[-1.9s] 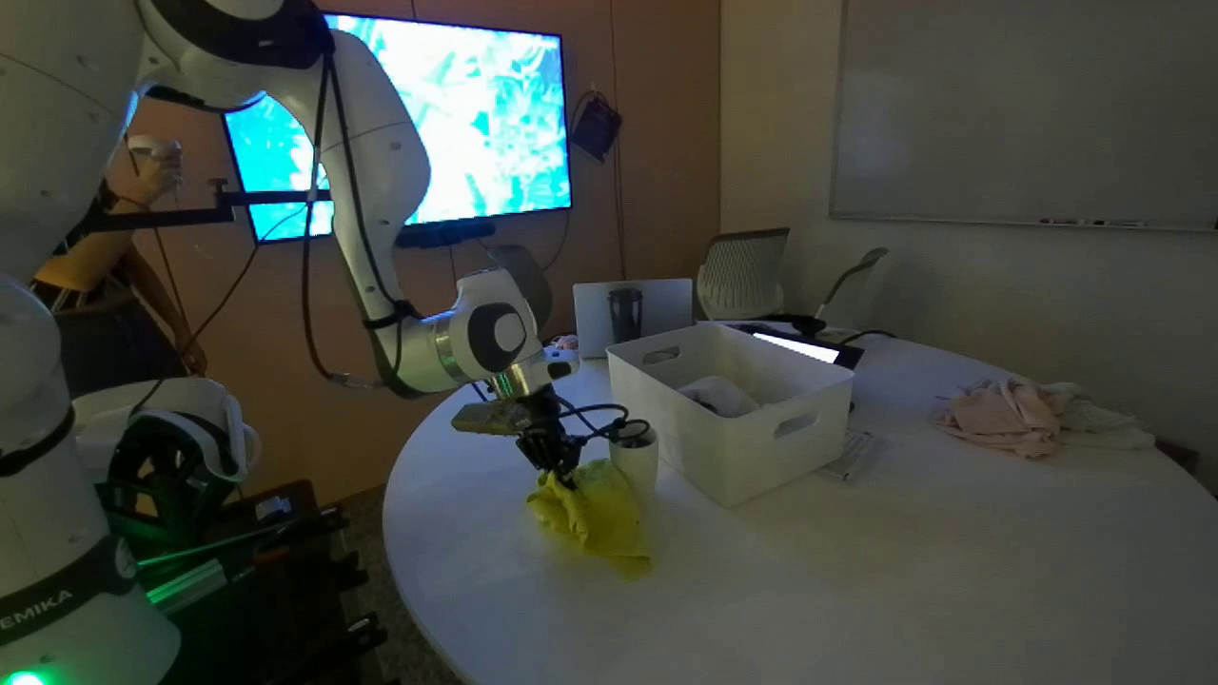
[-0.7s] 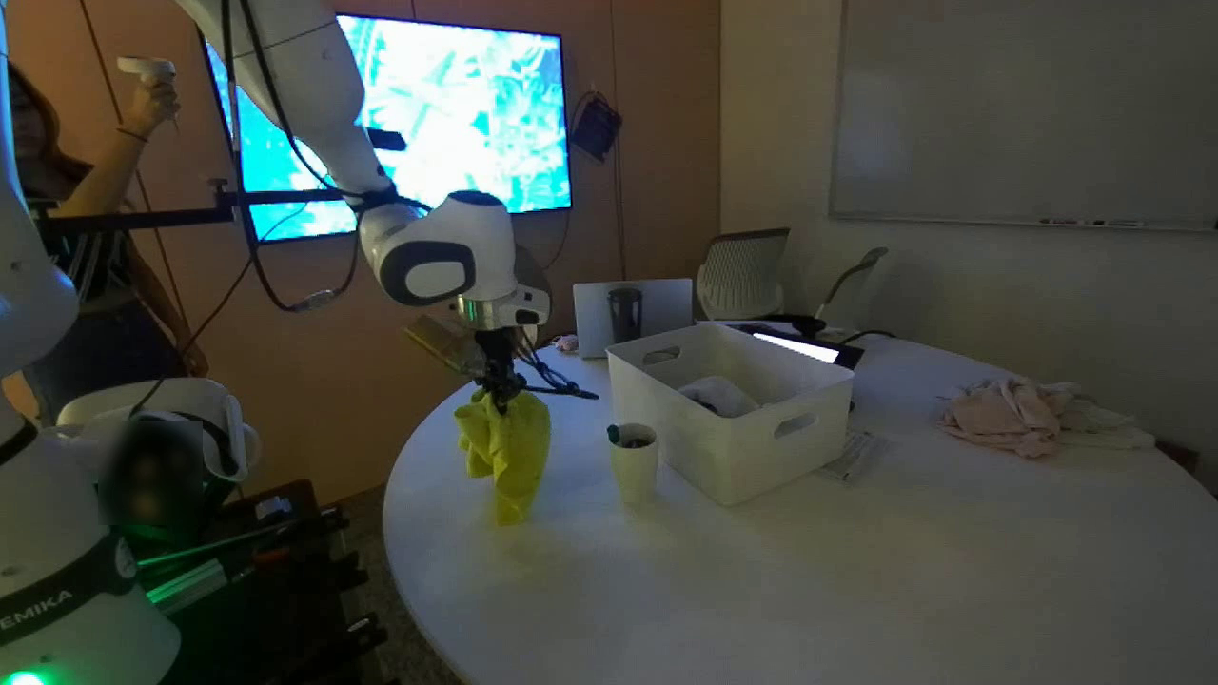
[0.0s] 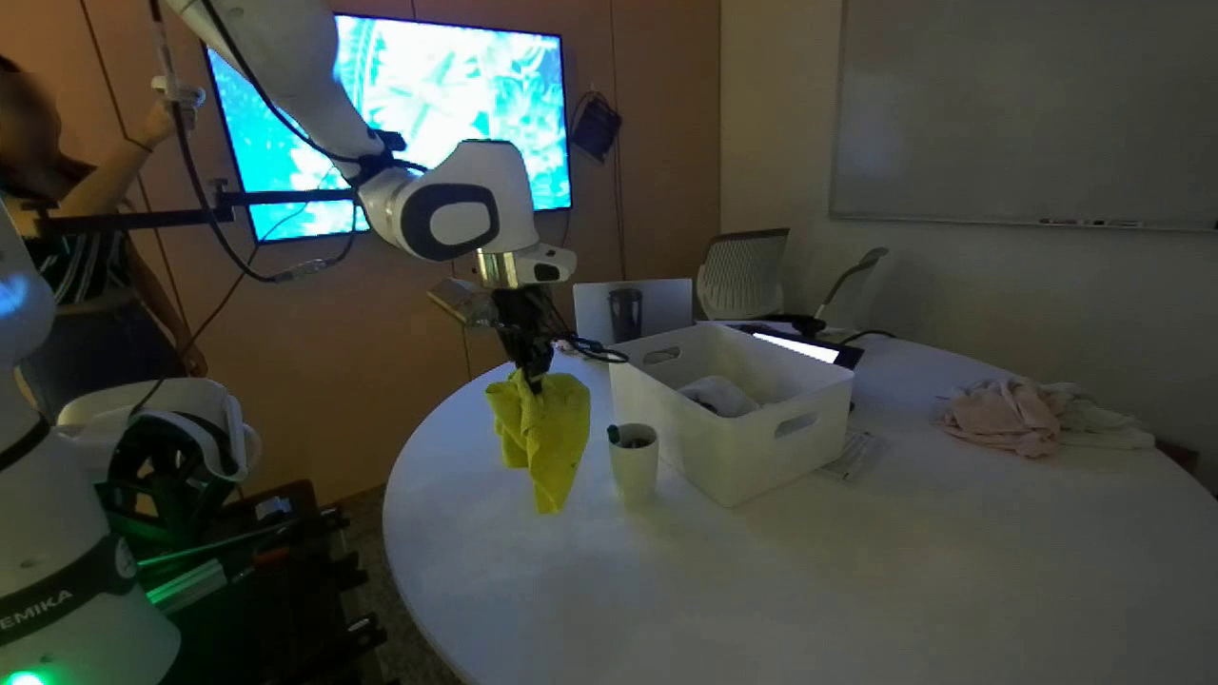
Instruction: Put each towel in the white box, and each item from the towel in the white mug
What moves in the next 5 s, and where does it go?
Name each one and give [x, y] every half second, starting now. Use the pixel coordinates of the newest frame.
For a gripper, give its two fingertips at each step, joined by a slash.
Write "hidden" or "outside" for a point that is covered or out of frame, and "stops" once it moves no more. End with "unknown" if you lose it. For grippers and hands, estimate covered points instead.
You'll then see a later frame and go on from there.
yellow towel: [544, 432] [555, 469] [558, 512] [558, 512] [558, 512] [558, 512] [558, 512] [560, 511] [563, 510] [569, 505] [594, 482]
gripper: [536, 393]/[532, 390] [553, 403]/[542, 395] [555, 413]/[532, 397] [541, 472]/[517, 450] [535, 505]/[504, 481] [541, 520]/[503, 498] [556, 532]/[514, 511] [559, 543]/[537, 533] [557, 539]/[553, 537] [575, 502]/[570, 501] [602, 450]/[597, 450]

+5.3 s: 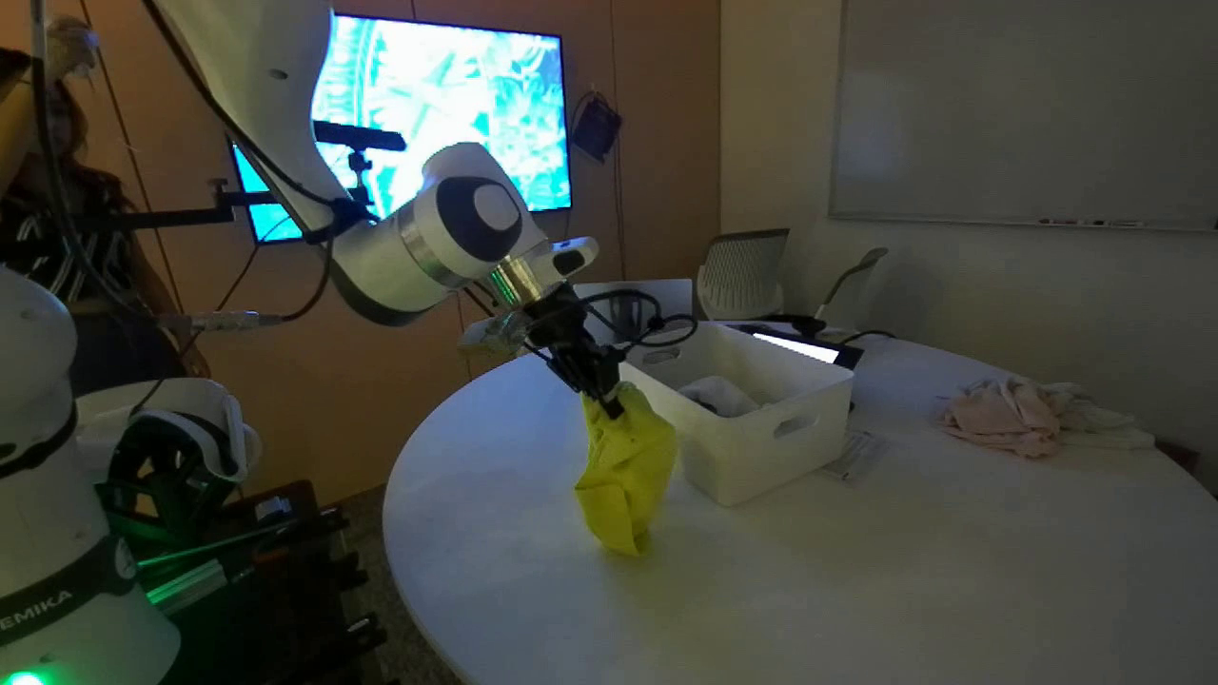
yellow towel: [626, 470] [639, 422] [592, 416] [542, 414] [491, 411] [477, 407] [495, 447] [510, 483] [520, 504] stops
gripper: [617, 415]/[613, 414] [619, 349]/[617, 349] [581, 318]/[579, 318] [523, 357]/[520, 356] [479, 343]/[476, 341] [463, 343]/[458, 341] [490, 346]/[475, 340] [552, 377]/[513, 359] [520, 449]/[478, 421] [498, 509]/[457, 481] [510, 538]/[477, 507]

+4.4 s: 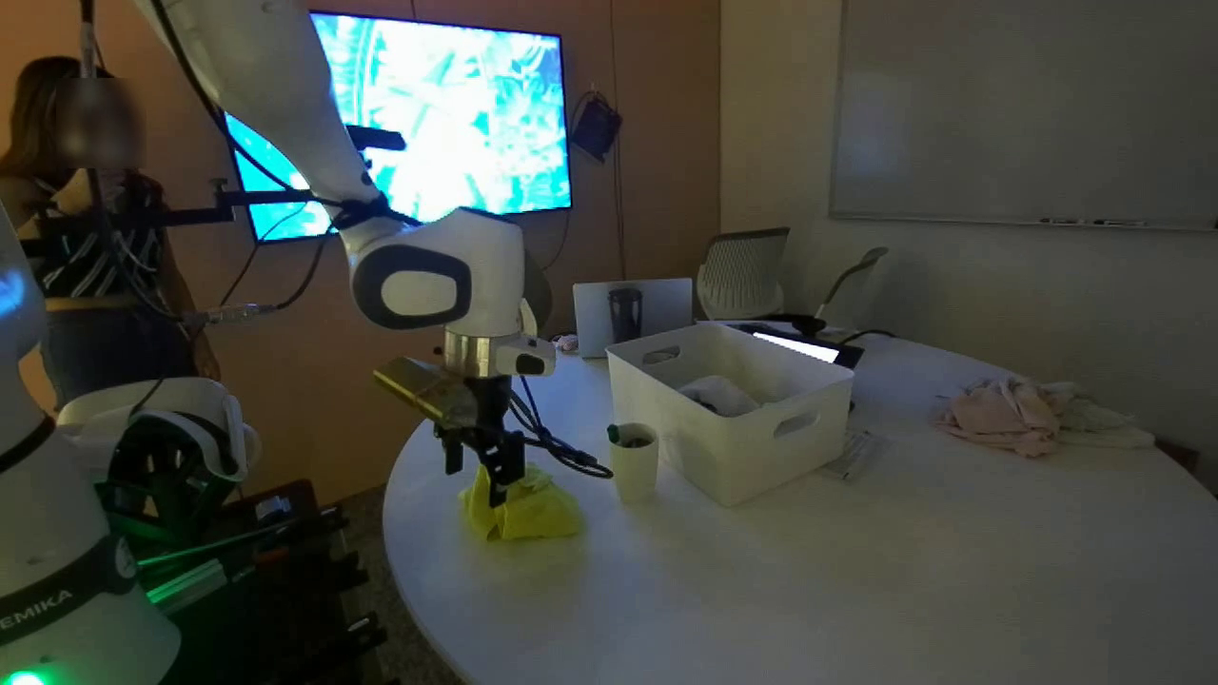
yellow towel: [520, 504] [520, 504] [521, 504] [532, 501] [542, 499] [544, 495] stops
gripper: [497, 502]/[456, 473] [510, 535]/[475, 504] [514, 530]/[486, 499] [548, 518]/[518, 493] [582, 501]/[550, 482] [600, 488]/[570, 470] [590, 480]/[560, 464] [567, 450]/[535, 440] [560, 458]/[527, 448] [555, 435]/[523, 433] [518, 430]/[488, 433]

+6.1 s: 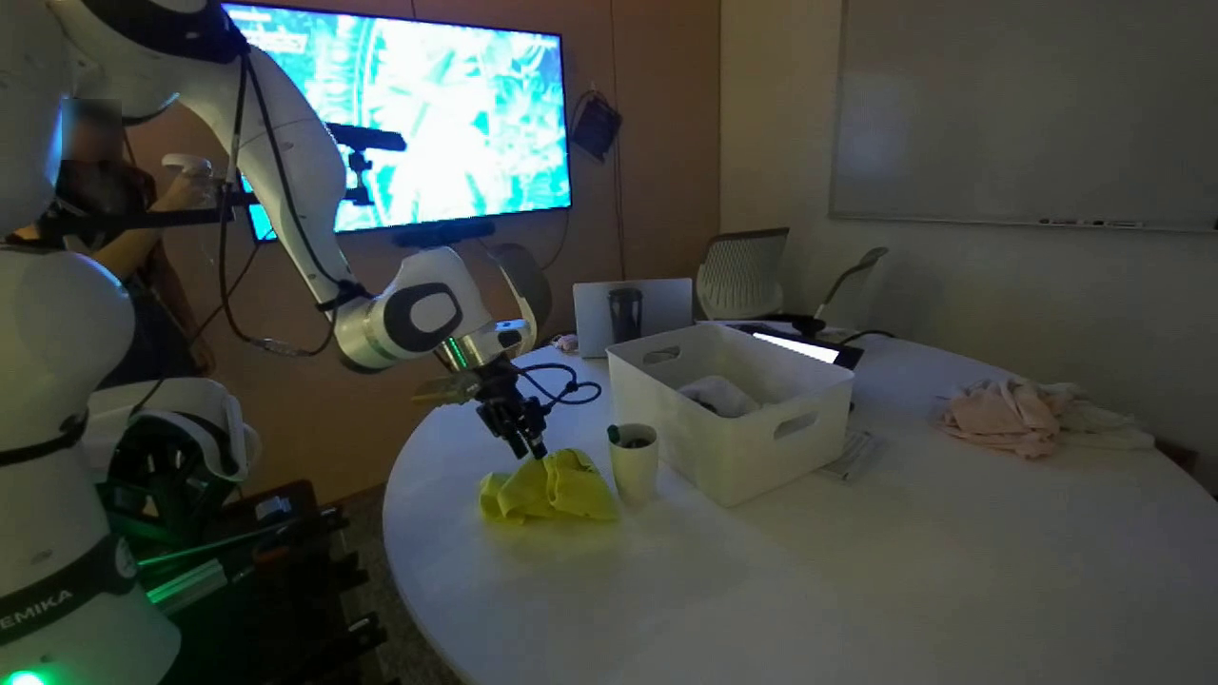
yellow towel: [548, 489] [552, 494] [565, 505] [573, 521] [575, 550] [579, 588] [582, 608] stops
gripper: [541, 454]/[522, 454] [544, 485]/[542, 485] [563, 497]/[559, 497] [599, 510]/[596, 509] [615, 558]/[613, 556] [624, 634]/[624, 629] [618, 679]/[620, 663] [599, 625]/[599, 587] [576, 566]/[565, 528] [562, 573]/[542, 532] [572, 595]/[548, 548]

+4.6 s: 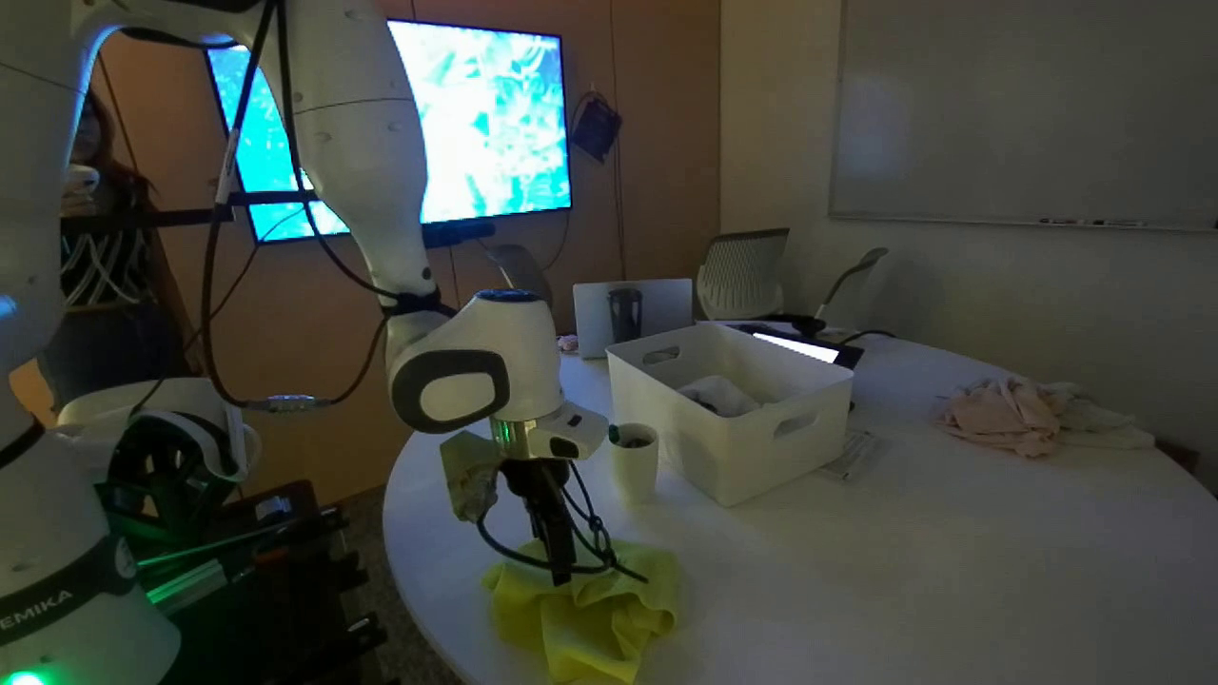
yellow towel: [582, 609] [582, 609] [582, 609] [582, 609] [571, 598] [554, 572] [537, 538] [530, 508] [536, 455] [560, 400] [568, 361]
gripper: [562, 578]/[541, 536] [577, 596]/[552, 549] [609, 589]/[580, 542] [609, 586]/[593, 561] [590, 562]/[586, 556] [553, 509]/[548, 506] [533, 466]/[527, 465] [528, 443]/[523, 444] [537, 381]/[532, 382] [559, 326]/[555, 327] [562, 290]/[558, 290]

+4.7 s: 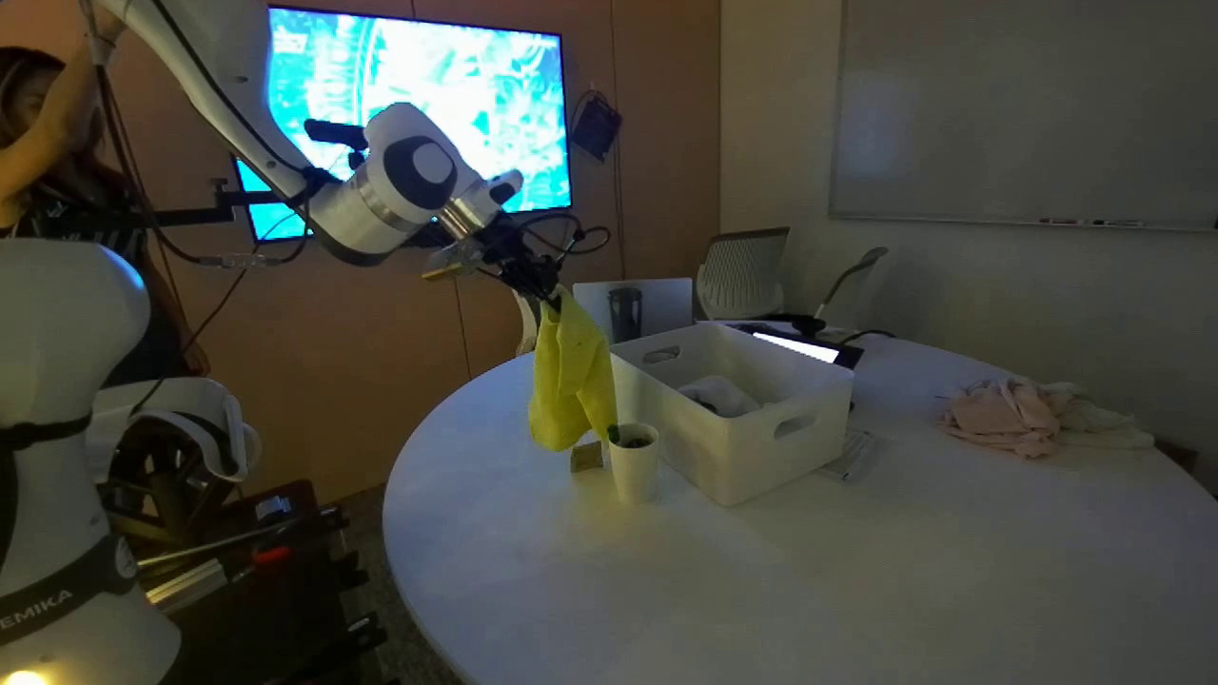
yellow towel: [573, 375] [564, 348] [568, 333] [569, 326] [573, 336] [600, 349] [588, 350] [620, 335] [645, 307] [673, 282] [695, 348]
gripper: [562, 307]/[558, 308] [560, 280]/[557, 279] [559, 259]/[556, 259] [565, 245]/[562, 245] [573, 254]/[569, 255] [589, 247]/[584, 250] [596, 256]/[590, 257] [631, 255]/[625, 256] [664, 220]/[658, 221] [680, 200]/[674, 200] [695, 210]/[676, 210]

